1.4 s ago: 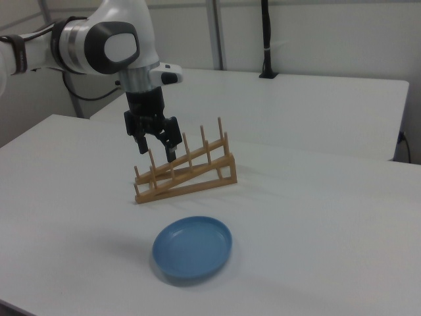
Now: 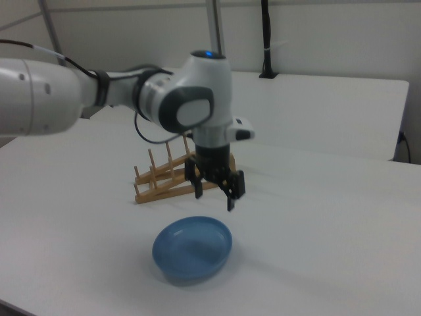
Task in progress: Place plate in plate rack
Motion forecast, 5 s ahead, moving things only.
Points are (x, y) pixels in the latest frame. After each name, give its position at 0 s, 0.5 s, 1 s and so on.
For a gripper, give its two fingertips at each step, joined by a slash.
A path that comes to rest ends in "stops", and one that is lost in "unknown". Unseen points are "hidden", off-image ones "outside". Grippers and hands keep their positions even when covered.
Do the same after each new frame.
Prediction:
blue plate: (192, 248) (192, 246) (192, 245) (197, 237) (220, 205) (247, 119) (234, 109) (222, 104) (217, 116) (215, 124) (216, 126)
black robot gripper: (199, 197)/(230, 209) (208, 216)/(230, 225) (217, 235)/(230, 240) (229, 241)/(235, 243) (250, 198)/(255, 201) (268, 98)/(274, 98) (247, 85)/(251, 83) (228, 76)/(232, 74) (222, 90)/(226, 87) (212, 99)/(219, 96) (195, 100)/(211, 97)

